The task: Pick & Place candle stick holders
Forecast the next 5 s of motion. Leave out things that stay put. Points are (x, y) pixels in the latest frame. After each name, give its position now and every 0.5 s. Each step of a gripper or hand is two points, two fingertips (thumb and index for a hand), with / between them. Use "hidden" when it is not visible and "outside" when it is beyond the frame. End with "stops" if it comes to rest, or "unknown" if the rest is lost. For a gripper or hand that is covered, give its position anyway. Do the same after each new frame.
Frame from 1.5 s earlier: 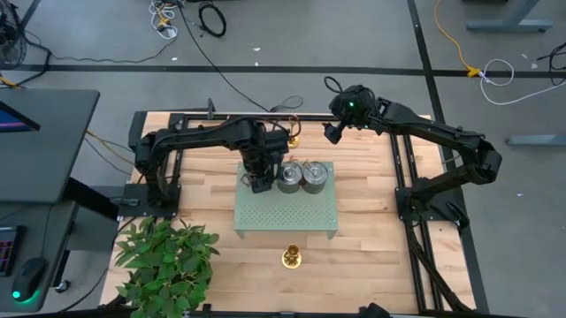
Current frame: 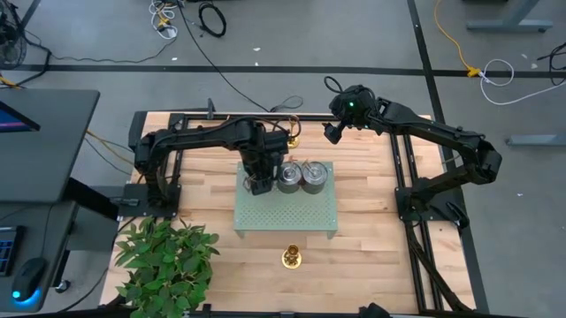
robot's left gripper: (258, 168)/(264, 189) (257, 166)/(262, 187) (258, 167)/(263, 188) (257, 167)/(262, 188) (255, 167)/(260, 188) (258, 162)/(263, 184) (255, 156)/(259, 179) (244, 117)/(253, 141) (227, 109)/(235, 132) (227, 112)/(233, 133) (235, 112)/(239, 133)

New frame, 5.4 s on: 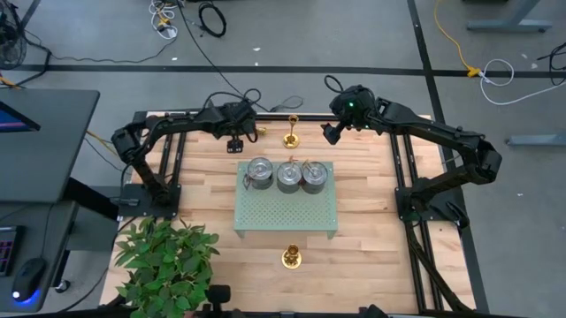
robot's left gripper: (237, 118)/(239, 138) (238, 114)/(241, 133) (241, 113)/(242, 131) (241, 112)/(240, 130) (243, 112)/(242, 127) (248, 126)/(248, 133) (245, 124)/(246, 129) (244, 124)/(244, 130) (242, 126)/(243, 128) (245, 130)/(245, 130) (241, 132)/(241, 132)

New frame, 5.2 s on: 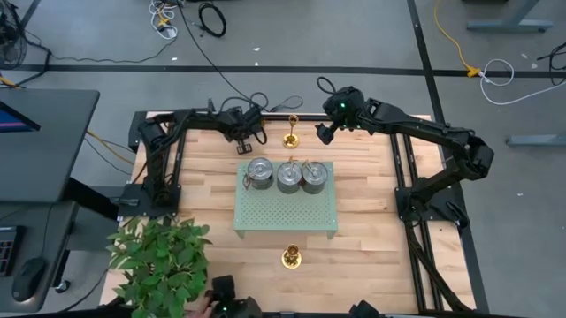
gold candlestick holder: (243, 125) (243, 125) (243, 125) (243, 125) (243, 125) (243, 125) (243, 126) (241, 125) (241, 112) (229, 99) (223, 129)
hand on the left: (215, 307)/(209, 294) (217, 304)/(209, 294) (218, 302)/(210, 293) (218, 293)/(208, 284) (216, 290)/(207, 281) (213, 289)/(203, 281) (210, 291)/(201, 284) (207, 296)/(200, 287) (200, 305)/(192, 298) outside outside
robot's left gripper: (241, 129)/(241, 131) (239, 127)/(239, 128) (243, 125)/(243, 127) (243, 115)/(246, 129) (244, 118)/(248, 131) (242, 122)/(245, 132) (243, 128)/(244, 131) (244, 128)/(244, 128) (247, 114)/(248, 114) (241, 97)/(241, 98) (230, 120)/(230, 121)

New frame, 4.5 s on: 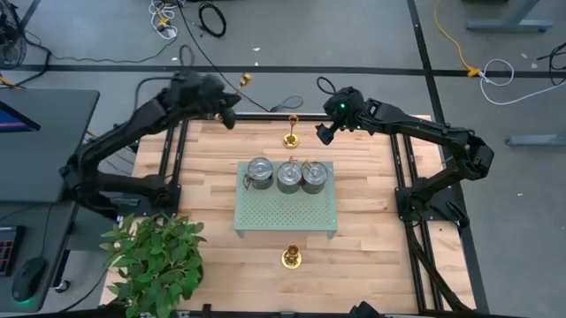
gold candlestick holder: (229, 99) (223, 129) (225, 158) (238, 184) (255, 207) (274, 213) (285, 215) (287, 214) (290, 213) stops
robot's left gripper: (241, 97)/(241, 98) (230, 120)/(230, 121) (230, 159)/(230, 160) (246, 191)/(246, 192) (263, 205)/(263, 206) (283, 210)/(283, 211) (293, 212)/(293, 213) (298, 210)/(298, 211) stops
robot's right gripper: (316, 127)/(329, 112) (314, 125)/(328, 110) (305, 122)/(317, 106) (299, 123)/(308, 107) stops

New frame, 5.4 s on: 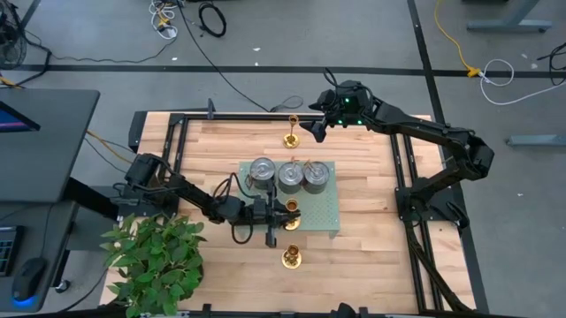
robot's left gripper: (301, 213)/(301, 215) (305, 213)/(305, 216) (303, 209)/(303, 215) (298, 202)/(300, 217) (278, 192)/(280, 208) (251, 163)/(254, 180) (228, 124)/(235, 137) (219, 114)/(227, 125) (228, 126)/(232, 135) (230, 126)/(234, 133) (239, 118)/(244, 124)

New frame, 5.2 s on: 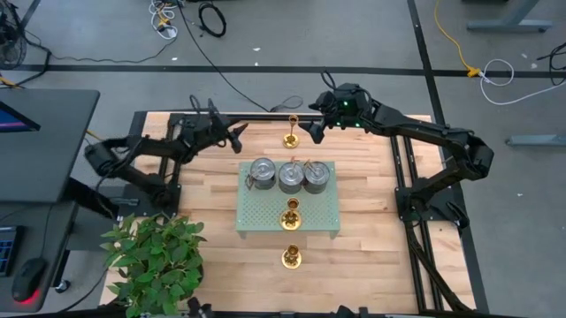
hand on the left: outside (223, 314)/(222, 305) (242, 315)/(242, 307) (250, 316)/(251, 310) (253, 316)/(253, 312) (256, 316)/(255, 312) outside outside outside outside outside
robot's left gripper: (244, 118)/(248, 124) (260, 118)/(264, 123) (276, 129)/(277, 135) (284, 133)/(285, 140) (287, 136)/(289, 142) (293, 132)/(295, 138) (292, 126)/(295, 132) (291, 126)/(294, 132) (291, 123)/(294, 128) (295, 122)/(297, 126) (296, 122)/(297, 124)

